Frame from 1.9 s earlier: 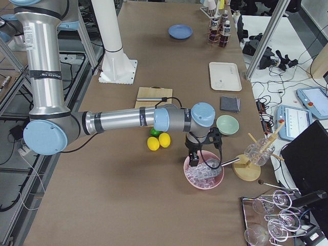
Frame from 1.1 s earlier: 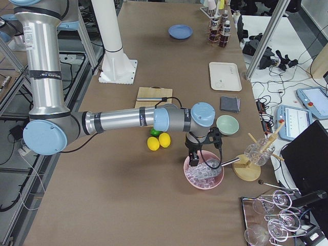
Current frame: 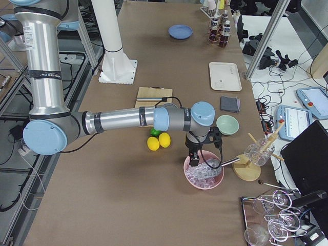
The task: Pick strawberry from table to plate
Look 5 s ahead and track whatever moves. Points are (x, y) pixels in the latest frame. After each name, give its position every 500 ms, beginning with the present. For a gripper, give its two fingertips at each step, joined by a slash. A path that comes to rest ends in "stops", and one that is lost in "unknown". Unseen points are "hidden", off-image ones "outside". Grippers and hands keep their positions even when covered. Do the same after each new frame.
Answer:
robot's left gripper: outside/(185, 0) outside/(185, 0) outside/(184, 1) outside/(184, 1) outside/(185, 1) (188, 3)/(186, 7) (186, 14)/(186, 17) (185, 20)/(184, 23) (183, 23)/(182, 26) (183, 25)/(182, 27) (182, 27)/(182, 27)
robot's right gripper: (189, 146)/(192, 164) (189, 147)/(192, 164) (189, 146)/(192, 164) (189, 146)/(193, 163) (190, 145)/(193, 162) (191, 142)/(195, 159) (197, 134)/(200, 151) (201, 126)/(203, 142) (203, 122)/(205, 138) (202, 121)/(205, 137) (202, 120)/(204, 135)

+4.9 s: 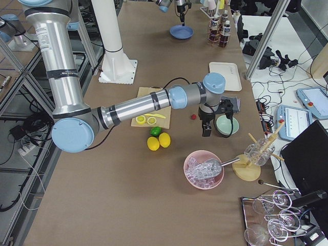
blue plate: (181, 32) (184, 32) (187, 32) (186, 37) (182, 48) (178, 58) (173, 63) (171, 67) (168, 70) stops
robot's left gripper: (182, 27)/(182, 27) (180, 28)/(180, 28) (183, 27)/(183, 27) (188, 30)/(188, 30) (183, 40)/(183, 41) (174, 52)/(174, 52) (171, 55)/(171, 55) (169, 57)/(169, 57) (166, 61)/(166, 61) (168, 59)/(168, 61) (169, 55)/(170, 59)
robot's right gripper: (202, 120)/(204, 136) (202, 119)/(205, 134) (203, 116)/(206, 131) (203, 108)/(205, 122) (201, 106)/(202, 118) (198, 106)/(199, 119) (194, 107)/(195, 119) (194, 108)/(195, 119) (194, 108)/(195, 119) (194, 110)/(194, 120) (195, 110)/(196, 121)

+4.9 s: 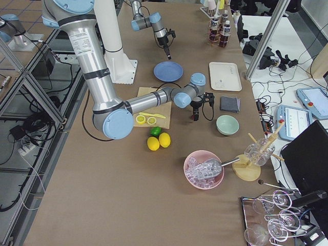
red strawberry: (193, 117) (193, 117) (193, 116) (194, 106) (195, 96) (189, 86) (180, 76) (169, 67) (165, 67) (168, 69) (171, 72)
robot's left gripper: (168, 56)/(169, 60) (170, 55)/(171, 59) (170, 54)/(171, 58) (170, 54)/(171, 58) (177, 49)/(177, 53) (186, 41)/(187, 45) (189, 34)/(188, 39) (194, 21)/(191, 27) (199, 2)/(195, 8) outside/(191, 1) outside/(190, 1)
robot's right gripper: (195, 110)/(195, 120) (195, 111)/(196, 122) (195, 113)/(196, 118) (198, 108)/(198, 111) (198, 94)/(198, 98) (192, 85)/(193, 88) (182, 74)/(182, 76) (171, 65)/(170, 68) (167, 65)/(166, 67) (173, 69)/(173, 71) (173, 70)/(173, 72)

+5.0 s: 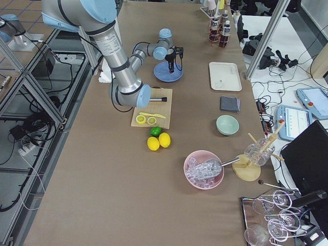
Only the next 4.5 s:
robot's left gripper: outside/(190, 1) outside/(190, 1) outside/(191, 1) outside/(191, 2) outside/(191, 1) outside outside outside outside outside
robot's right gripper: (173, 70)/(173, 72) (170, 70)/(169, 73) (169, 72)/(169, 74) (171, 67)/(170, 73) (177, 63)/(176, 72) (186, 88)/(187, 98) (189, 122)/(191, 137) (190, 145)/(193, 162) (190, 148)/(193, 165) (190, 148)/(192, 166)

